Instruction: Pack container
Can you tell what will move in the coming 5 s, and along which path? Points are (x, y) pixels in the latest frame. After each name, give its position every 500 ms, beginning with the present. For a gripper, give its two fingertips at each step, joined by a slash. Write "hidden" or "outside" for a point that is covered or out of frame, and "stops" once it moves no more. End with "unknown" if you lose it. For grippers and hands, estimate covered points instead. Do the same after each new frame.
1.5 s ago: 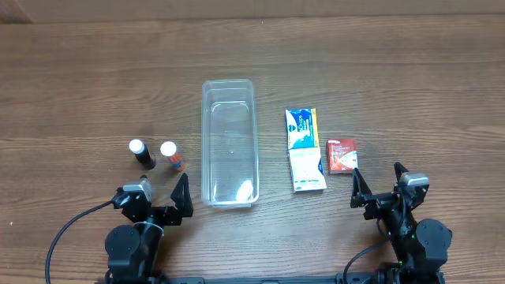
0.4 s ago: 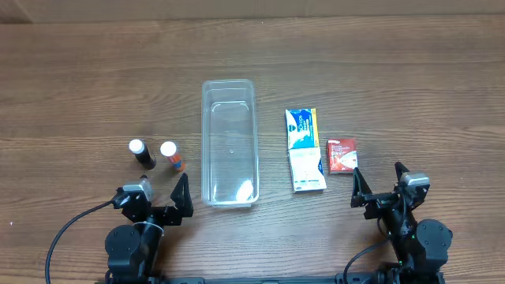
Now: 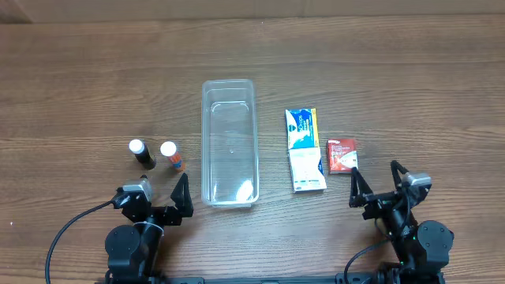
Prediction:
blue and yellow VapoDrops box: (302, 129) (302, 129) (302, 129) (302, 129) (302, 129) (303, 129) (305, 129) (305, 129) (304, 129) (303, 124) (276, 105)
robot's right gripper: (354, 170)/(393, 164) (367, 148)/(406, 133) (334, 98)/(362, 103) (300, 118)/(335, 120) (289, 119)/(324, 116) (285, 135)/(319, 132) (288, 119)/(317, 115) (294, 111)/(331, 109) (283, 136)/(315, 130) (295, 136)/(320, 133) (263, 104)/(291, 102)

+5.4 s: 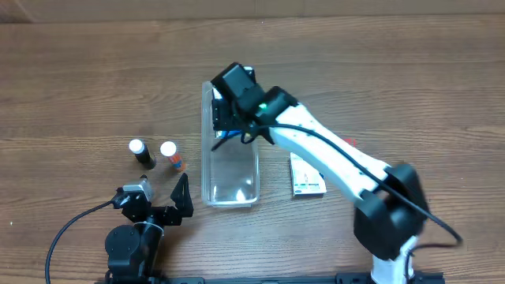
blue and yellow VapoDrops box: (232, 113) (229, 129) stops
white bandage box: (308, 173) (308, 173) (308, 173) (308, 173) (308, 173) (316, 170) (284, 168) (242, 165) (227, 171) (224, 177) (223, 178)
robot's right gripper: (218, 116)/(246, 114) (209, 119)/(241, 117) (217, 107)/(256, 102) (298, 139)/(339, 137) (291, 180)/(325, 175) (302, 178)/(328, 177) (276, 139)/(304, 136) (214, 167)/(241, 160) (211, 178)/(240, 172) (206, 174)/(244, 167) (300, 94)/(342, 102)

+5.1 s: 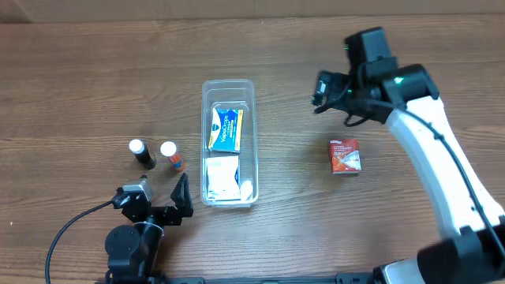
small red medicine box: (345, 155) (348, 157) (358, 158) (358, 157) (355, 156) (347, 154) (335, 151) (335, 151) (334, 151) (328, 133) (265, 108)
robot's right gripper: (317, 95)/(357, 104) (322, 147)/(358, 150) (328, 158)/(362, 162) (332, 161)/(364, 165) (344, 155)/(364, 159) (347, 126)/(360, 128) (330, 125)/(369, 134) (317, 144)/(352, 152) (318, 146)/(348, 154) (325, 151)/(346, 157) (255, 105)/(279, 104)

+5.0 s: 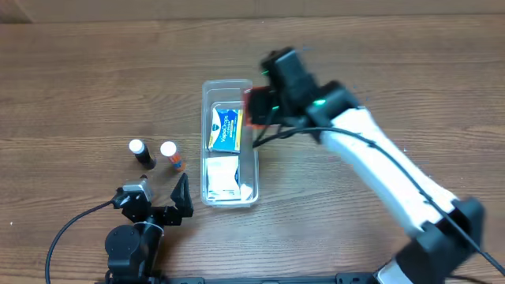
small red medicine box: (259, 106) (225, 123) (220, 127) stops
robot's left gripper: (146, 178)/(183, 175) (146, 178)/(183, 175) (146, 178)/(183, 175) (146, 178)/(183, 175) (142, 176)/(178, 171) (67, 137)/(117, 112) (92, 146)/(135, 127) (127, 144)/(150, 133) (131, 155)/(154, 145) (134, 156)/(152, 148) (131, 149)/(148, 143)
robot's right gripper: (250, 107)/(273, 105) (213, 126)/(235, 122) (210, 119)/(246, 113) (381, 70)/(422, 91) (405, 74)/(440, 100) stops

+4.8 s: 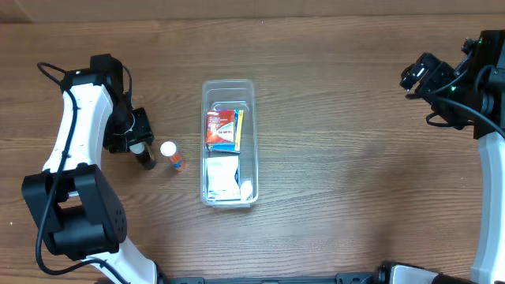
dark bottle with white cap: (143, 155) (143, 155) (137, 151) hidden hidden (246, 125) (248, 127) (251, 130) (252, 133) (254, 132) (255, 131)
robot's left gripper: (130, 150)/(149, 142) (134, 147)/(144, 144) (130, 146)/(140, 142) (150, 85)/(163, 84) (234, 98)/(246, 99) (243, 115)/(252, 115) (244, 117)/(254, 117) (248, 123)/(258, 123) (246, 124)/(258, 125) (220, 82)/(255, 84) (143, 115)/(174, 107)

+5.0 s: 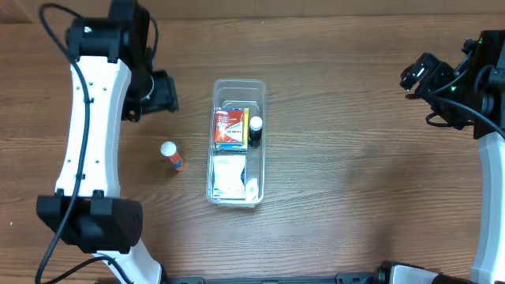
orange tube with white cap: (173, 156) (173, 156) (173, 156) (172, 159) hidden hidden hidden (256, 150) stops
robot's left gripper: (143, 115)/(174, 107) (154, 147)/(180, 142) (166, 157)/(181, 155) (167, 159)/(177, 158) (195, 121)/(206, 121) (246, 146)/(257, 147) (249, 149)/(262, 151) (242, 151)/(267, 154) (156, 113)/(195, 110) (54, 218)/(114, 199) (108, 178)/(159, 160)

